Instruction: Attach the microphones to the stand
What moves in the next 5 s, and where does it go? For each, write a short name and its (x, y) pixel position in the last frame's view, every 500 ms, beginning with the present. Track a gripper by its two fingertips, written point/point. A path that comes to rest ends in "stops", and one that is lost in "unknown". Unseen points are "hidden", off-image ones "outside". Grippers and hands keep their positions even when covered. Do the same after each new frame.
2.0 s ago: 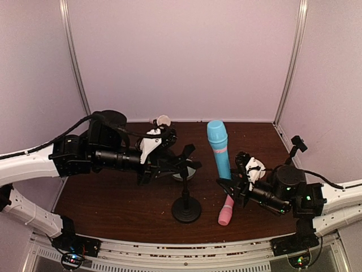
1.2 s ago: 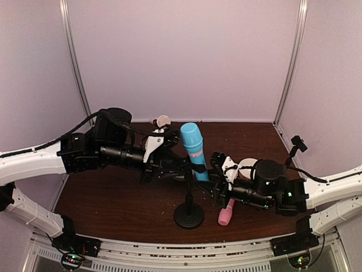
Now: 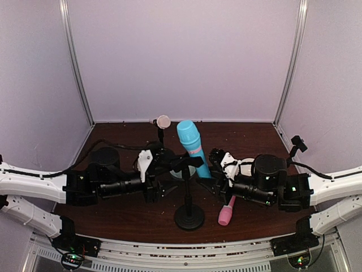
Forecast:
blue microphone: (193, 148) (195, 149) (196, 151) (170, 134) (142, 117) (128, 113) (121, 113) stops
black microphone stand: (188, 196) (188, 197) (187, 197) (160, 178) (134, 159) (127, 154) stops
left gripper: (179, 186)/(182, 167) (183, 185)/(185, 173) (187, 185)/(188, 178) (161, 166)/(162, 161) (136, 146)/(137, 141) (126, 142)/(128, 136) (124, 148)/(124, 139) (141, 152)/(138, 141) (171, 144)/(165, 138) (190, 143)/(181, 139) (189, 148)/(177, 145)
right gripper: (196, 180)/(207, 171) (197, 182)/(208, 169) (198, 183)/(210, 168) (209, 187)/(221, 167) (213, 190)/(224, 172) (215, 190)/(227, 174) (219, 187)/(233, 172) (242, 180)/(254, 165) (279, 171)/(285, 158) (299, 168)/(301, 154) (287, 170)/(289, 156)

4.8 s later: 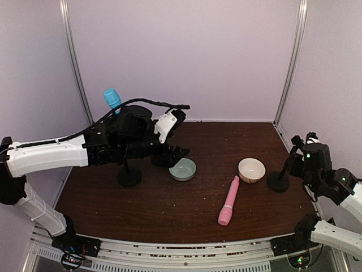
black microphone stand: (286, 167) (286, 167) (286, 167) (286, 167) (284, 165) (263, 171) (260, 179) (244, 191) (226, 187) (217, 184) (215, 183)
pink microphone: (229, 202) (229, 202) (229, 202) (229, 202) (229, 202) (214, 197) (198, 189) (193, 185) (195, 187) stops
white bowl: (252, 171) (252, 171) (252, 171) (252, 171) (251, 171) (243, 173) (241, 176) stops
left gripper: (189, 151)/(180, 147) (188, 142)/(173, 139) (189, 144)/(174, 140) (191, 146)/(175, 141) (194, 155)/(182, 150) (205, 167)/(196, 154) (206, 174)/(198, 161) (201, 186)/(194, 173) (209, 199)/(205, 185) (218, 198)/(214, 192) (218, 195)/(213, 190)
right gripper: (290, 172)/(291, 157) (279, 168)/(283, 154) (280, 168)/(285, 155) (281, 166)/(286, 154) (285, 163)/(290, 153) (263, 162)/(266, 152) (259, 167)/(261, 160) (242, 177)/(246, 171) (226, 169)/(231, 163) (217, 163)/(223, 158) (214, 166)/(220, 161)

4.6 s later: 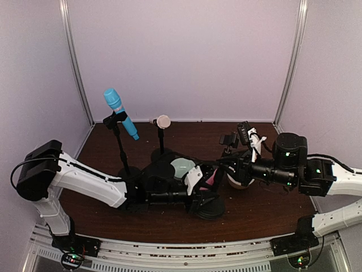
black microphone stand: (217, 184) (214, 183) (212, 182) (209, 180) (206, 179) (202, 177) (200, 175) (199, 172) (198, 170) (199, 171) (200, 174)
left gripper: (219, 196)/(214, 192) (217, 195)/(213, 190) (216, 194)/(212, 189) (213, 193)/(209, 187) (208, 192)/(205, 186) (203, 191)/(201, 185) (201, 189)/(198, 183) (200, 185)/(196, 181) (199, 184)/(196, 179) (201, 185)/(197, 180) (203, 187)/(199, 182)
right gripper: (217, 163)/(223, 158) (214, 166)/(219, 162) (211, 170)/(216, 166) (209, 172)/(215, 167) (207, 172)/(216, 166) (206, 172)/(216, 165) (203, 172)/(211, 165) (198, 171)/(202, 165) (196, 168)/(201, 163) (196, 169)/(201, 164) (198, 170)/(203, 165)

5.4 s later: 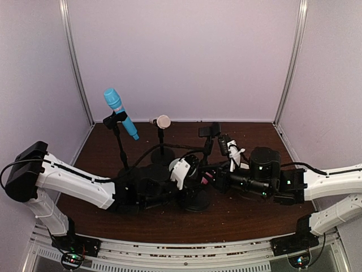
black microphone stand: (201, 174) (205, 185) (203, 180) (201, 178) (202, 180) (203, 181) (204, 178) (205, 175) (207, 171) (204, 172) (203, 179)
left gripper: (204, 188)/(200, 183) (210, 199)/(206, 194) (206, 194)/(204, 189) (204, 190)/(201, 185) (205, 194)/(202, 189) (208, 196)/(205, 192) (209, 196)/(206, 192) (211, 196)/(207, 191) (212, 194)/(208, 190) (208, 197)/(204, 193) (202, 202)/(200, 197)
right gripper: (199, 171)/(204, 165) (204, 182)/(210, 168) (202, 177)/(210, 167) (199, 171)/(206, 165) (208, 172)/(216, 162) (216, 157)/(224, 150) (209, 152)/(216, 145) (204, 146)/(209, 140) (204, 138)/(210, 133) (206, 127)/(212, 122) (207, 156)/(217, 147)

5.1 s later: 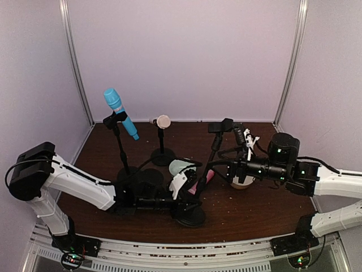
black microphone stand: (203, 180) (206, 176) (206, 172) (204, 173) (203, 174) (206, 168) (202, 164) (211, 173) (216, 174) (212, 174) (216, 177)
left gripper: (201, 203)/(199, 198) (207, 202)/(204, 197) (208, 199)/(205, 194) (205, 201)/(203, 195) (203, 202)/(201, 197) (207, 196)/(205, 190) (204, 190)/(202, 185) (212, 204)/(209, 198) (215, 201)/(212, 195) (212, 204)/(210, 198) (215, 208)/(213, 203)
right gripper: (208, 164)/(218, 154) (200, 171)/(211, 159) (197, 175)/(208, 164) (202, 180)/(212, 167) (206, 183)/(216, 169) (204, 186)/(212, 170) (216, 193)/(220, 177) (210, 185)/(216, 173) (208, 187)/(214, 174) (216, 191)/(221, 178) (216, 190)/(221, 179)

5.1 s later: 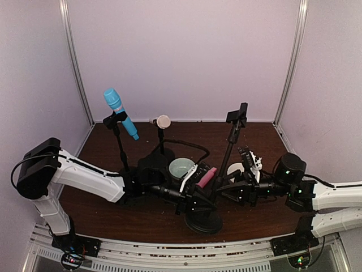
black microphone stand: (217, 178) (218, 173) (218, 171) (220, 180) (222, 182) (223, 179) (223, 172) (221, 175) (208, 194) (198, 200) (184, 203)
left gripper: (216, 209)/(213, 203) (216, 203)/(213, 197) (214, 198)/(211, 193) (214, 211)/(212, 205) (215, 213)/(213, 207) (215, 209)/(213, 203) (214, 199)/(211, 194) (206, 195)/(198, 182) (213, 188)/(208, 174) (208, 190)/(205, 183) (194, 194)/(191, 188)
right gripper: (216, 190)/(221, 179) (213, 183)/(219, 176) (216, 178)/(222, 170) (225, 187)/(229, 173) (219, 193)/(224, 181) (217, 187)/(224, 179) (214, 178)/(222, 173) (214, 180)/(223, 173) (205, 199)/(211, 191) (204, 200)/(209, 188) (204, 197)/(208, 179)

